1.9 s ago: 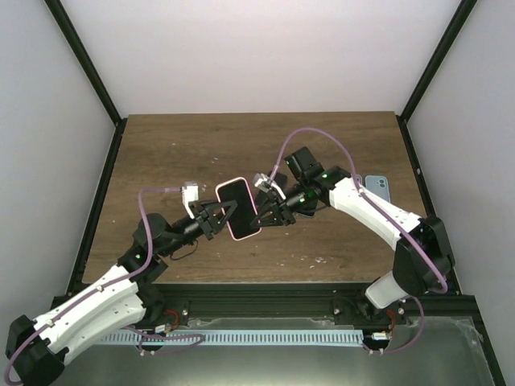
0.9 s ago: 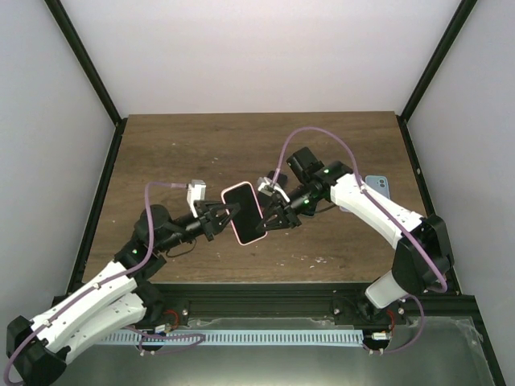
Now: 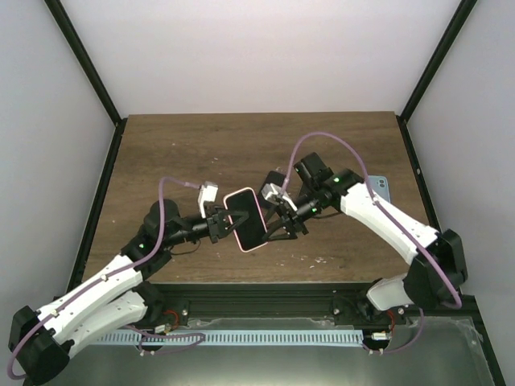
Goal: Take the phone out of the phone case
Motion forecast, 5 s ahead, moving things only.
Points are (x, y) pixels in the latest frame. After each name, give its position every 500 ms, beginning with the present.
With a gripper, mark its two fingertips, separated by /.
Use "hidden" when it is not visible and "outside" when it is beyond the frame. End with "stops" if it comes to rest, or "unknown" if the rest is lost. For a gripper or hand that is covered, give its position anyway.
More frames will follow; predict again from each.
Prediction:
black phone: (246, 220) (252, 223) (256, 227) (259, 228) (258, 227) (256, 220) (253, 212) (253, 205) (255, 201) (257, 198) (264, 202)
pink phone case: (246, 220) (252, 223) (256, 227) (259, 228) (258, 227) (256, 220) (253, 212) (253, 205) (255, 201) (257, 198) (264, 202)
robot's left gripper: (247, 213)/(248, 214) (254, 217)/(255, 217) (258, 220)/(258, 221) (262, 222)/(262, 222) (261, 221)/(261, 222) (259, 215)/(259, 215) (258, 208)/(258, 208) (255, 198)/(255, 198) (258, 196)/(258, 196) (262, 196)/(263, 197) (251, 193)/(258, 195)
robot's right gripper: (264, 240)/(260, 230) (269, 252)/(265, 240) (270, 258)/(267, 248) (273, 261)/(269, 250) (270, 257)/(267, 248) (266, 248)/(264, 241) (264, 241)/(262, 233) (261, 225)/(260, 219) (263, 216)/(262, 210) (265, 211)/(262, 207) (268, 215)/(268, 215)

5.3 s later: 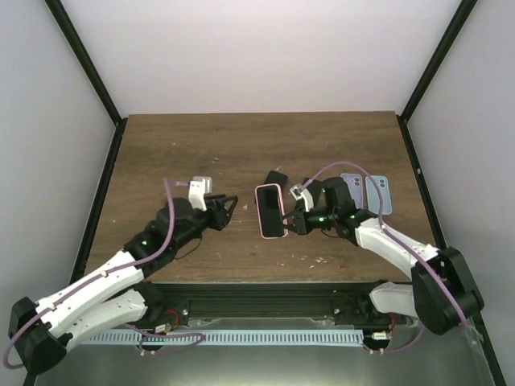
black phone: (271, 211) (276, 214) (274, 212) (272, 213) (271, 213) (269, 213) (266, 211) (266, 211) (266, 211) (263, 205) (259, 197)
pink phone case: (271, 211) (276, 214) (274, 212) (272, 213) (271, 213) (269, 213) (266, 211) (266, 211) (267, 211) (273, 205) (279, 198)
robot's left gripper: (227, 197)/(238, 199) (259, 224)/(274, 233) (268, 226)/(285, 237) (266, 223)/(281, 235) (265, 222)/(279, 234) (263, 218)/(276, 230) (260, 219)/(269, 226) (265, 222)/(266, 222) (265, 222)/(266, 222) (262, 216)/(263, 217) (255, 215)/(256, 215)
robot's right gripper: (277, 222)/(277, 222) (280, 224)/(281, 224) (278, 224)/(279, 224) (277, 225)/(278, 225) (275, 226)/(276, 227) (273, 227)/(274, 227) (270, 222)/(271, 223) (269, 221)/(270, 221) (269, 221)/(270, 221) (276, 218)/(277, 218) (282, 210)/(283, 210)

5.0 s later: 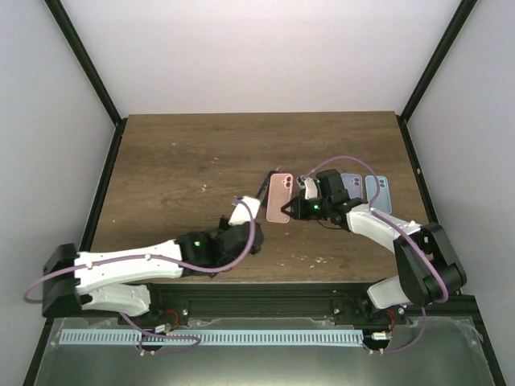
black phone: (259, 197) (237, 203) (225, 204) (233, 192) (233, 189) (233, 191) stops
pink phone case: (279, 198) (285, 187) (291, 178) (299, 175) (307, 168) (312, 164) (316, 173) (325, 199) (333, 221) (339, 230) (336, 234)
robot's left gripper: (252, 213)/(253, 214) (212, 216)/(213, 216) (220, 212)/(221, 212) (234, 201)/(235, 202) (235, 198)/(235, 199) (234, 200)/(237, 206) (232, 204)/(241, 213) (228, 208)/(242, 216) (230, 219)/(242, 226) (229, 224)/(241, 231) (226, 222)/(239, 229)
robot's right gripper: (283, 209)/(284, 209) (290, 197)/(291, 197) (293, 190)/(294, 190) (301, 187)/(302, 187) (310, 179)/(311, 178) (312, 178)/(313, 177) (315, 178)/(316, 178) (336, 195)/(337, 194) (343, 234)/(344, 233) (347, 239)/(352, 235) (347, 224)/(359, 218)

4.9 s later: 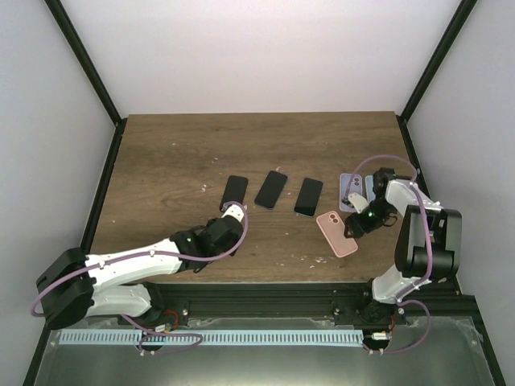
robot's left gripper: (228, 223)/(240, 230) (214, 202)/(236, 211) (158, 174)/(195, 178) (151, 186)/(187, 190) (153, 185)/(188, 189) (154, 185)/(189, 190) (156, 185)/(191, 191) stops
robot's right gripper: (346, 236)/(358, 230) (344, 195)/(357, 187) (343, 143)/(371, 132) (341, 154)/(366, 151) (339, 154)/(363, 150) (335, 156)/(358, 151) (334, 157)/(356, 151) (334, 157)/(355, 152) (334, 158)/(356, 152) (335, 158)/(358, 153) (336, 158)/(360, 154)

